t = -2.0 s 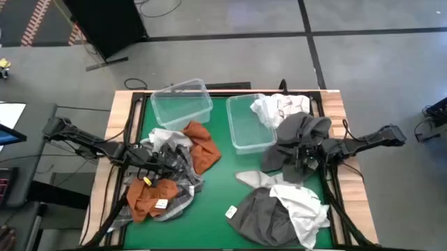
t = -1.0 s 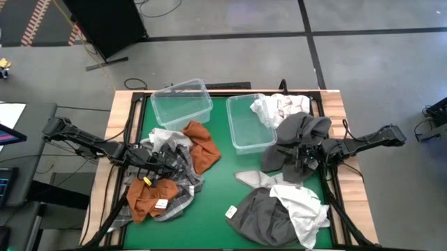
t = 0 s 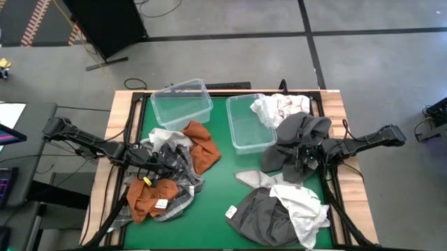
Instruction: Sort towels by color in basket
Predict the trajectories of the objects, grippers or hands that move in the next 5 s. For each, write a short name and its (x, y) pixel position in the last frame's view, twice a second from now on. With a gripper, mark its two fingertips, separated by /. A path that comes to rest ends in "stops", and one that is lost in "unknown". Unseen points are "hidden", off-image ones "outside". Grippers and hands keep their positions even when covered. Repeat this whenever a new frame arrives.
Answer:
robot's right gripper: (277, 149)/(277, 144) (277, 149)/(277, 144) (277, 149)/(277, 144) (277, 149)/(277, 144) (277, 149)/(277, 144) (277, 149)/(277, 144) (277, 144)/(278, 140) (286, 133)/(285, 129) (286, 132)/(286, 128) (281, 137)/(281, 133) (281, 136)/(282, 132)

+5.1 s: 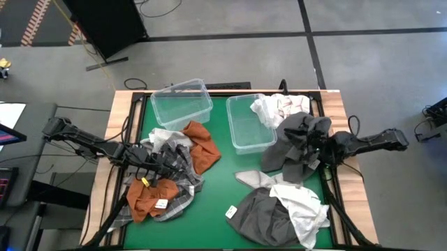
dark gray towel: (295, 145) (294, 146) (293, 147) (293, 147) (293, 147) (292, 148) (291, 148) (290, 148) (285, 141) (276, 126) (278, 131)
robot's right gripper: (285, 131)/(285, 127) (280, 123)/(282, 117) (286, 121)/(293, 110) (300, 132)/(309, 120) (300, 143)/(304, 130) (292, 143)/(296, 130) (283, 149)/(285, 142) (287, 147)/(287, 147) (278, 130)/(278, 130) (271, 109)/(271, 109) (268, 100)/(269, 99)

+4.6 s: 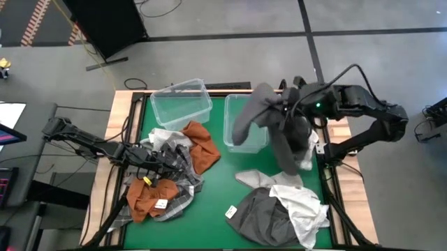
dark gray towel: (275, 122) (279, 133) (284, 144) (283, 154) (283, 155) (280, 155) (280, 155) (280, 153) (257, 123) (241, 111) (235, 115)
robot's right gripper: (268, 105)/(268, 104) (274, 103)/(274, 102) (291, 133)/(291, 132) (286, 153)/(288, 149) (272, 163)/(281, 151) (269, 167)/(274, 156) (272, 162)/(273, 161) (275, 152)/(275, 151) (258, 120)/(258, 118) (228, 96)/(228, 95) (234, 114)/(234, 113)

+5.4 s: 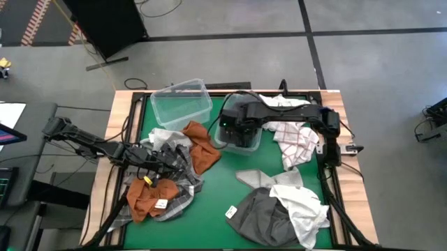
gray plaid towel: (168, 185) (168, 185) (168, 185) (168, 185) (168, 185) (168, 185) (171, 183) (178, 180) (196, 154) (210, 152) (240, 126)
orange towel with tag: (150, 198) (150, 198) (150, 198) (150, 198) (150, 198) (150, 198) (153, 196) (162, 191) (180, 180) (193, 193) (193, 192)
robot's left gripper: (179, 171)/(179, 171) (180, 171)/(180, 171) (182, 163)/(182, 164) (179, 160)/(179, 164) (180, 156)/(180, 161) (182, 155)/(181, 168) (189, 161)/(189, 169) (198, 163)/(198, 163) (196, 139)/(196, 139) (208, 117)/(208, 117) (239, 94)/(239, 94)
robot's right gripper: (242, 129)/(243, 127) (244, 138)/(245, 137) (252, 149)/(253, 144) (252, 149)/(254, 140) (251, 146)/(252, 136) (253, 147)/(254, 136) (259, 159)/(260, 147) (267, 171)/(267, 159) (269, 177)/(269, 164) (266, 176)/(267, 163) (268, 181)/(270, 168)

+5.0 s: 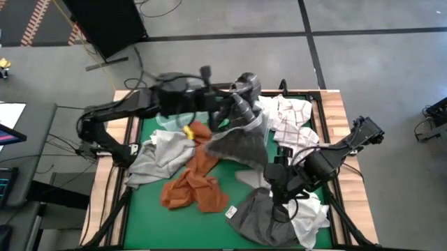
gray plaid towel: (240, 126) (240, 130) (241, 134) (241, 137) (241, 137) (241, 137) (241, 137) (242, 137) (248, 130) (255, 122) (253, 123)
robot's left gripper: (239, 94)/(239, 94) (249, 122)/(249, 123) (247, 120)/(246, 129) (229, 117)/(225, 132) (223, 154)/(217, 167) (232, 143)/(228, 161) (235, 143)/(232, 158) (235, 150)/(235, 150) (248, 125)/(248, 125) (260, 98)/(260, 98) (256, 103)/(256, 103)
robot's right gripper: (268, 181)/(270, 168) (281, 197)/(283, 183) (285, 202)/(287, 189) (284, 202)/(287, 188) (282, 202)/(285, 189) (281, 201)/(284, 188) (280, 200)/(283, 187) (279, 198)/(283, 185) (280, 198)/(282, 185) (279, 198)/(281, 184) (280, 203)/(283, 189)

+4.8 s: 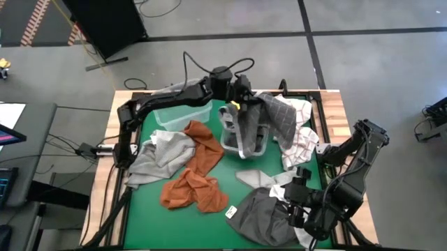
dark gray towel: (246, 135) (246, 135) (242, 134) (253, 138) (264, 142) (265, 143) (265, 143) (265, 143) (265, 143) (263, 143) (261, 143)
gray plaid towel: (257, 122) (247, 125) (237, 130) (252, 135) (266, 137) stops
clear plastic bin: (247, 128) (246, 127) (241, 127) (253, 131) (263, 135) (263, 136) (263, 136) (263, 136) (263, 136) (261, 136) (259, 137)
robot's left gripper: (263, 99)/(263, 99) (239, 118)/(239, 118) (236, 133)/(236, 133) (247, 133)/(247, 134) (253, 127)/(249, 134) (268, 129)/(262, 139) (264, 142)/(259, 150) (263, 134)/(258, 144) (260, 122)/(254, 135) (272, 132)/(266, 144) (259, 143)/(253, 153)
robot's right gripper: (278, 200)/(281, 186) (281, 203)/(283, 189) (279, 198)/(282, 184) (277, 200)/(280, 186) (278, 201)/(281, 187) (278, 204)/(281, 190) (277, 205)/(280, 192) (277, 206)/(280, 192) (277, 206)/(280, 192) (276, 207)/(280, 193) (288, 197)/(293, 185)

